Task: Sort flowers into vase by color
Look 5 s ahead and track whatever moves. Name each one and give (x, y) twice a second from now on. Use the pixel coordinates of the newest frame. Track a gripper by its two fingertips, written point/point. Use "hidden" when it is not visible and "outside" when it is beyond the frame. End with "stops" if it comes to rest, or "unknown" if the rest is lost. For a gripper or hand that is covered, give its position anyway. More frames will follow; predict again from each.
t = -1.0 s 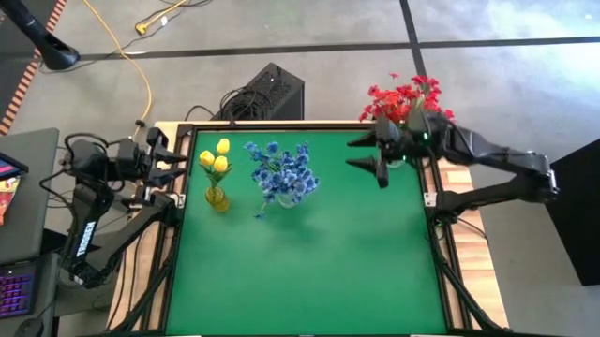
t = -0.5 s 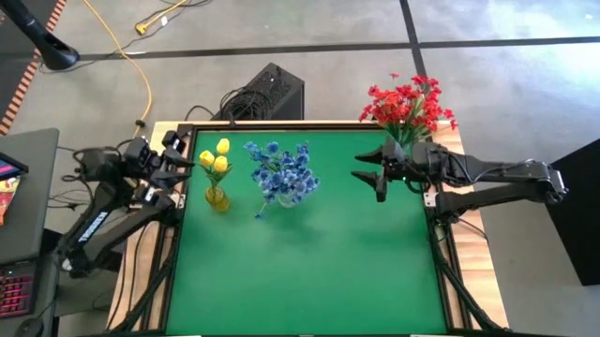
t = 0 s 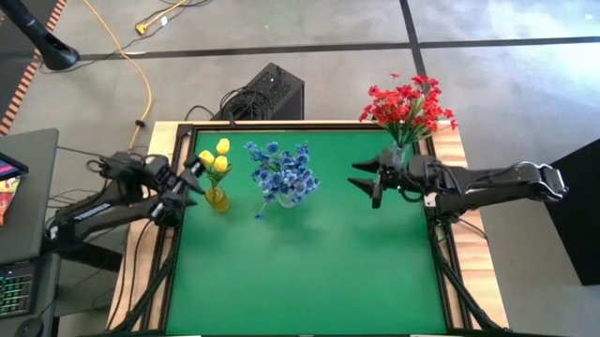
yellow tulip bunch: (215, 165) (215, 165) (215, 165) (214, 164) (211, 162) (208, 160) (208, 161) (209, 161) (209, 161) (205, 160) (201, 159)
robot's left gripper: (205, 192)/(198, 201) (213, 222)/(206, 230) (230, 227)/(225, 235) (237, 221)/(234, 229) (240, 211)/(238, 219) (240, 207)/(238, 215) (240, 208)/(238, 216) (240, 210)/(238, 218) (241, 207)/(239, 215) (241, 202)/(241, 210) (240, 203)/(240, 210)
robot's right gripper: (348, 178)/(352, 166) (348, 182)/(352, 170) (350, 184)/(354, 172) (353, 175)/(355, 169) (356, 175)/(356, 175) (362, 181)/(362, 181) (369, 182)/(369, 182) stops

